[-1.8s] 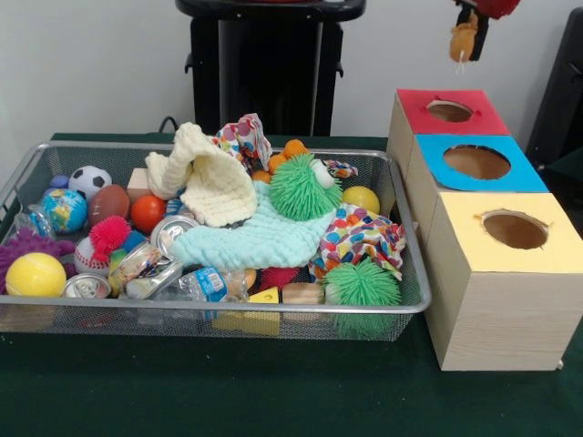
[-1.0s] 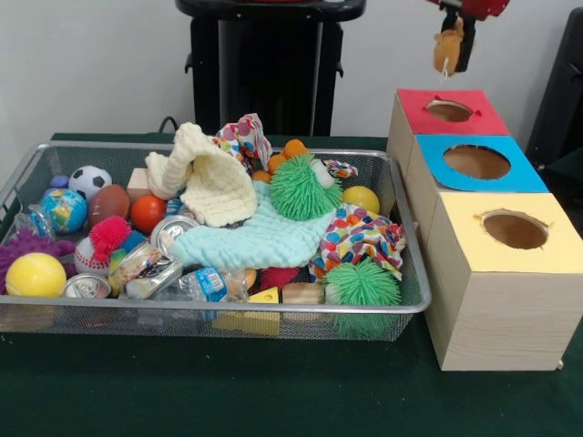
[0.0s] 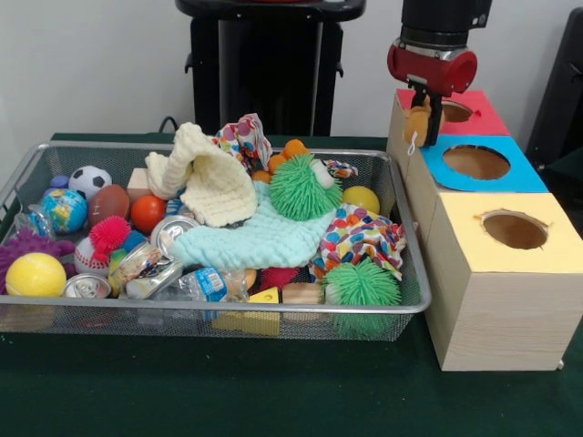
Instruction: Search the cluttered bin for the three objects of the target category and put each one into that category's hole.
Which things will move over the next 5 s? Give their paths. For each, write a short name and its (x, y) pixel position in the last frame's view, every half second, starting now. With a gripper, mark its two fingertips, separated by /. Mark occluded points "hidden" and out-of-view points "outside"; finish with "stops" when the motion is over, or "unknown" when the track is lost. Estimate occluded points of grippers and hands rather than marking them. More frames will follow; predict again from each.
small brown plush animal: (420, 125) (421, 122) (441, 86) (438, 71) (426, 76) (421, 92) (428, 95) (449, 90) (468, 89) (474, 89) (474, 89)
gripper: (418, 139)/(412, 137) (419, 135)/(413, 133) (441, 99)/(435, 97) (437, 86)/(431, 83) (427, 89)/(421, 87) (422, 108)/(416, 105) (428, 107)/(422, 105) (449, 103)/(443, 101) (478, 95)/(471, 93) (473, 102)/(467, 100) (473, 101)/(467, 100)

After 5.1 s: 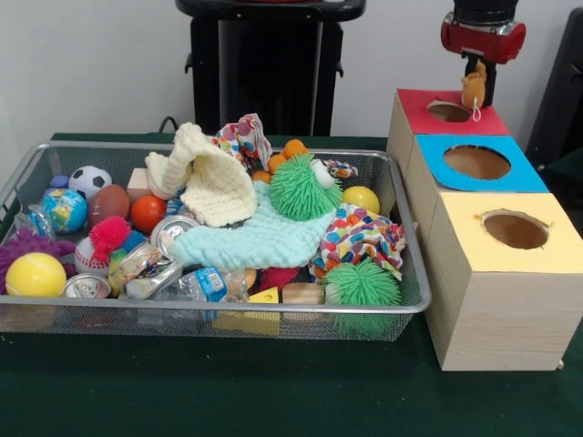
small brown plush animal: (474, 89) (464, 86) (434, 87) (425, 91) (425, 91) (425, 91) (432, 90) (443, 91) (447, 92) stops
gripper: (473, 101)/(467, 100) (461, 99)/(455, 97) (433, 101)/(427, 98) (427, 104)/(421, 102) (427, 104)/(421, 102) (428, 103)/(423, 101) (435, 102)/(429, 100) (447, 103)/(441, 101) stops

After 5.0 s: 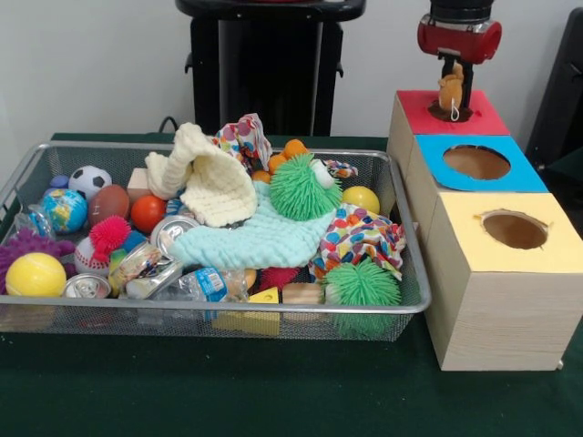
small brown plush animal: (451, 90) (443, 106) hidden hidden (445, 112) hidden hidden hidden hidden hidden hidden
gripper: (451, 104)/(444, 102) (437, 124)/(431, 122) (435, 153)/(421, 147) (441, 149)/(427, 143) (450, 138)/(433, 132) (451, 129)/(431, 122) (447, 125)/(428, 118) (454, 122)/(433, 115) (450, 101)/(430, 94) (454, 100)/(433, 92) (441, 63)/(441, 63)

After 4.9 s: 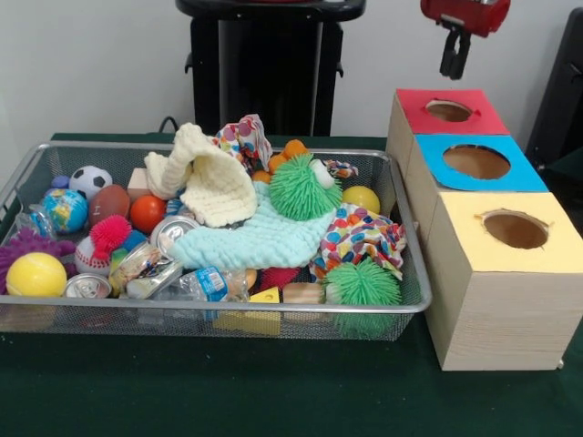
gripper: (444, 74)/(444, 74) (431, 37)/(431, 37) (374, 36)/(374, 36) (267, 52)/(267, 52) (212, 87)/(212, 87) (219, 116)/(219, 116) (237, 125)/(237, 125) (250, 134)/(250, 134) (256, 148)/(256, 148) (259, 151)/(259, 151) (251, 175)/(251, 175)

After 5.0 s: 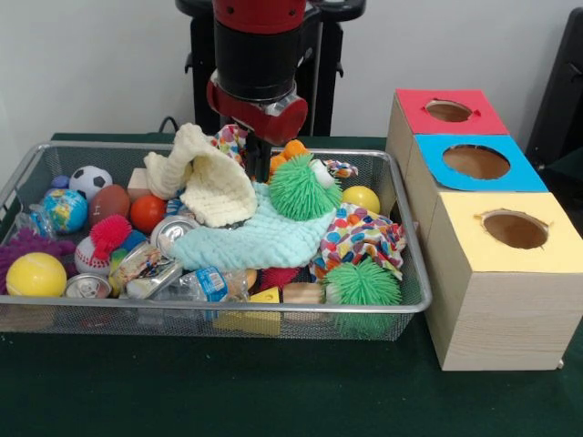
light blue cloth: (258, 235) (258, 237) (260, 244) (265, 252) (268, 255) (265, 251) (263, 250) (263, 254) (261, 255) (257, 241) (244, 215)
multicolored spiky caterpillar toy: (266, 264) (266, 264) (266, 268) hidden hidden hidden hidden hidden hidden (264, 260) (251, 239)
green spiky puffer toy with eyes: (305, 187) (305, 187) (306, 189) (305, 195) (305, 198) (304, 198) (304, 200) (303, 203) (302, 204) (302, 195) (301, 190)
gripper: (251, 175)/(251, 175) (252, 208)/(252, 208) (266, 250)/(266, 250) (282, 280)/(282, 280) (277, 287)/(277, 287) (299, 288)/(274, 277) (296, 287)/(270, 275) (283, 293)/(272, 288) (268, 291)/(268, 291) (258, 274)/(258, 274) (234, 200)/(234, 200)

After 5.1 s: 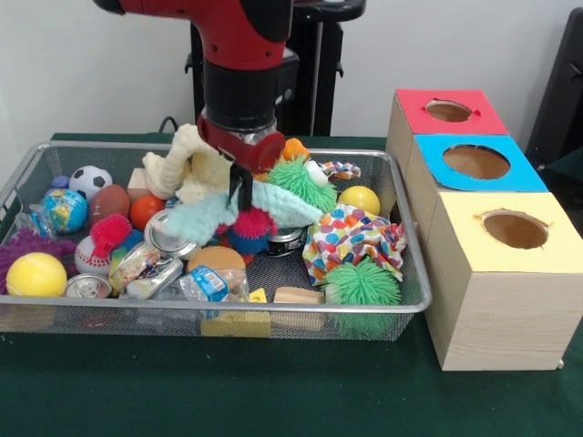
light blue cloth: (240, 209) (244, 179) (244, 180) (245, 181) (248, 188) (250, 196) (240, 206) (219, 205) (204, 204) stops
multicolored spiky caterpillar toy: (248, 234) (242, 211) (242, 213) (243, 214) (249, 229) (252, 234) (256, 238) (245, 240) (239, 242) stops
silver can: (172, 235) (174, 234) (174, 234) (174, 234) (174, 234) (174, 234) (173, 235) (159, 238) (140, 241) stops
gripper: (234, 200)/(234, 200) (242, 156)/(242, 156) (243, 154)/(243, 154) (248, 159)/(248, 159) (259, 166)/(240, 152) (263, 178)/(239, 164) (231, 207)/(205, 193) (182, 221)/(160, 205) (157, 231)/(135, 215) stops

